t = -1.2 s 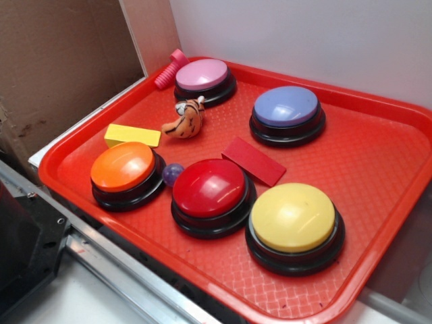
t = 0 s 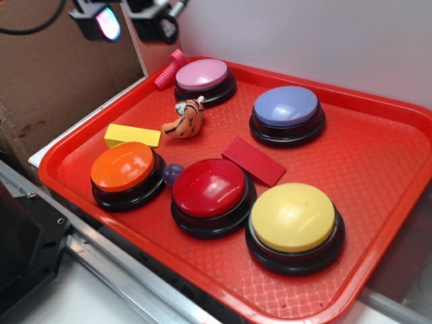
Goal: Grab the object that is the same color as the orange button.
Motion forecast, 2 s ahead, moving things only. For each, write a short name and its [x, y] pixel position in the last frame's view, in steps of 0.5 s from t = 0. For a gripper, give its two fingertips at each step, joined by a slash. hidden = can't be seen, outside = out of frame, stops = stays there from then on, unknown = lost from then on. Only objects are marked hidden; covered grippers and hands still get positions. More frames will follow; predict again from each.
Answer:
orange plush tiger: [186, 119] [186, 119] [185, 120] [185, 101] [187, 61]
robot's right gripper: [115, 39]/[161, 39] [167, 90]/[213, 85] [173, 123]/[217, 120] [178, 117]/[203, 118] [185, 62]/[202, 67]

